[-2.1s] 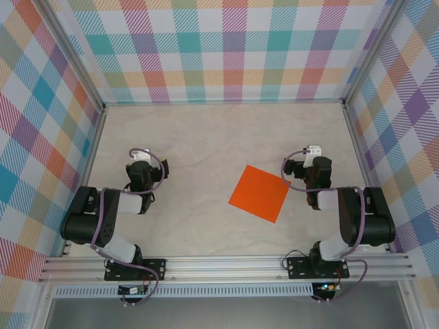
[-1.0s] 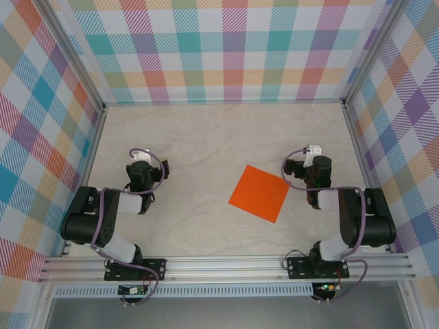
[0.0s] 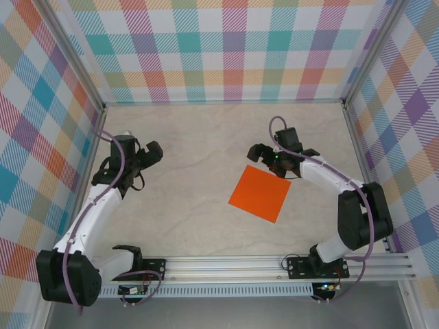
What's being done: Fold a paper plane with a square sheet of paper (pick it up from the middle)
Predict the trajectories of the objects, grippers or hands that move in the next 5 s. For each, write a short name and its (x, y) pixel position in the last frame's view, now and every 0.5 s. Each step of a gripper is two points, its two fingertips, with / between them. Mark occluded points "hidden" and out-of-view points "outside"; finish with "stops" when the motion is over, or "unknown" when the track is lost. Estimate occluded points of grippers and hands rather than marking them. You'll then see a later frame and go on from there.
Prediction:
orange paper sheet: (260, 193) (260, 193) (254, 195) (248, 198) stops
robot's left gripper: (133, 160)/(155, 148) (135, 160)/(156, 149) (137, 163)/(159, 152) (148, 171)/(168, 159) (167, 183)/(186, 171) (171, 186)/(190, 174) (171, 187)/(190, 175) (170, 187)/(190, 175) (171, 188)/(190, 177) stops
robot's right gripper: (251, 156)/(270, 167) (250, 166)/(269, 178) (239, 168)/(258, 178) (226, 189)/(249, 190) (235, 199)/(258, 193) (237, 201)/(259, 195) (238, 202)/(259, 196) (240, 202)/(260, 197) (242, 201)/(260, 196) (245, 199)/(259, 196) (240, 197)/(261, 193)

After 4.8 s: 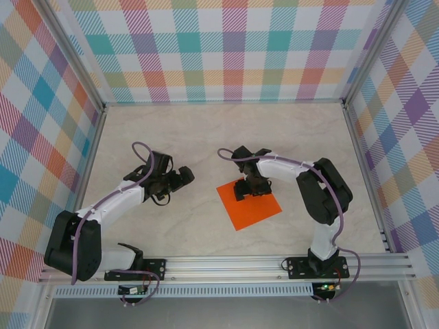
orange paper sheet: (249, 200) (248, 200) (248, 200) (242, 196) (233, 190) (224, 183) (224, 183) (226, 184) (237, 188) (249, 193) (246, 192)
robot's left gripper: (171, 190)/(190, 178) (171, 191)/(191, 179) (172, 190)/(191, 179) (181, 192)/(198, 181) (201, 191)/(212, 181) (211, 182)/(214, 177) (210, 177)/(210, 176) (211, 176)/(211, 176) (216, 174)/(216, 174) (240, 183)/(240, 183) (244, 186)/(244, 186)
robot's right gripper: (242, 198)/(260, 194) (242, 204)/(264, 199) (244, 204)/(262, 199) (240, 195)/(247, 195) (222, 183)/(227, 186) (222, 180)/(225, 184) (224, 181)/(228, 186) (225, 182)/(239, 191) (234, 183)/(251, 189) (246, 180)/(262, 187) (251, 188)/(266, 195)

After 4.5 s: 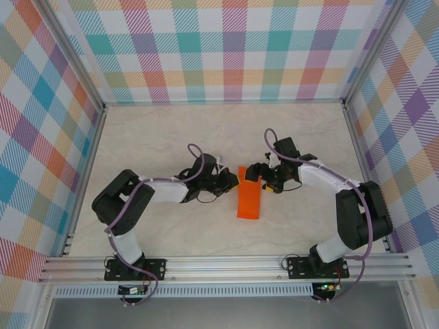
orange paper sheet: (249, 193) (246, 192) (244, 191) (244, 191) (245, 192) (246, 193) (244, 193) (239, 193) stops
robot's left gripper: (240, 183)/(240, 183) (244, 186)/(244, 186) (236, 184)/(236, 184) (241, 178)/(241, 178) (245, 177)/(245, 177) (247, 181)/(247, 181) (243, 182)/(243, 182) (236, 181)/(236, 181) (231, 189)/(231, 189) stops
robot's right gripper: (246, 180)/(262, 187) (251, 188)/(266, 195) (256, 182)/(269, 188) (257, 193)/(265, 196) (255, 191)/(263, 194) (258, 196)/(261, 197) (250, 188)/(253, 190) (258, 183)/(267, 189) (248, 186)/(259, 193) (240, 192)/(250, 196) (243, 195)/(251, 198)

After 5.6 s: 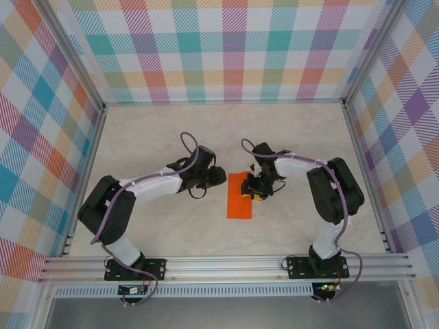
robot's left gripper: (215, 180)/(223, 177) (220, 179)/(226, 177) (222, 183)/(226, 181) (224, 184)/(227, 183) (230, 187)/(231, 187) (233, 190)/(233, 190) (232, 191)/(232, 191) stops
robot's right gripper: (243, 197)/(252, 199) (243, 198)/(252, 200) (243, 198)/(252, 201) (243, 199)/(252, 201) (243, 199)/(252, 201) (243, 199)/(252, 201) (241, 195)/(253, 197) (242, 182)/(244, 183) (238, 190)/(239, 190) (245, 194)/(246, 195) (257, 189)/(258, 190)

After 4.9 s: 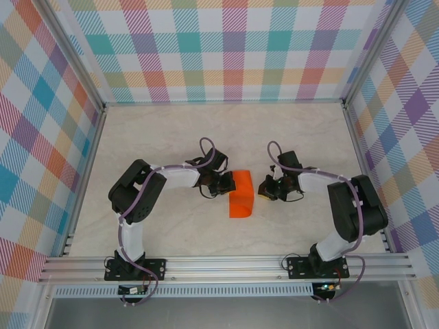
robot's right gripper: (258, 194)/(259, 194) (243, 187)/(244, 187) (255, 187)/(256, 188) (244, 179)/(245, 179) (255, 174)/(256, 175) (244, 171)/(245, 172) (258, 171)/(259, 172) (247, 192)/(248, 193) (248, 202)/(249, 203) (250, 203)/(251, 204) (242, 204)/(243, 205)

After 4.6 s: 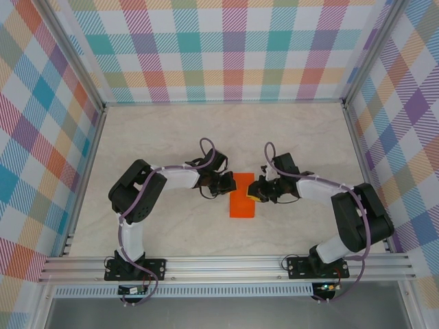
orange paper sheet: (242, 195) (242, 195) (243, 195) (243, 195) (241, 194) (239, 193) (234, 192) (234, 192) (228, 193) stops
robot's left gripper: (233, 193)/(233, 193) (233, 193)/(233, 193) (234, 193)/(234, 193) (234, 193)/(234, 193) (234, 193)/(234, 193) (230, 188)/(230, 188) (204, 185)/(214, 182) (190, 194)/(206, 186) (188, 200)/(208, 191) (200, 201)/(216, 192) (206, 209)/(222, 200)
robot's right gripper: (246, 195)/(248, 196) (243, 206)/(245, 207) (256, 221)/(258, 221) (245, 198)/(246, 198) (254, 221)/(255, 221) (256, 195)/(258, 196) (239, 190)/(244, 192) (237, 201)/(241, 202) (231, 201)/(235, 202) (233, 182)/(237, 183) (237, 180)/(240, 181)

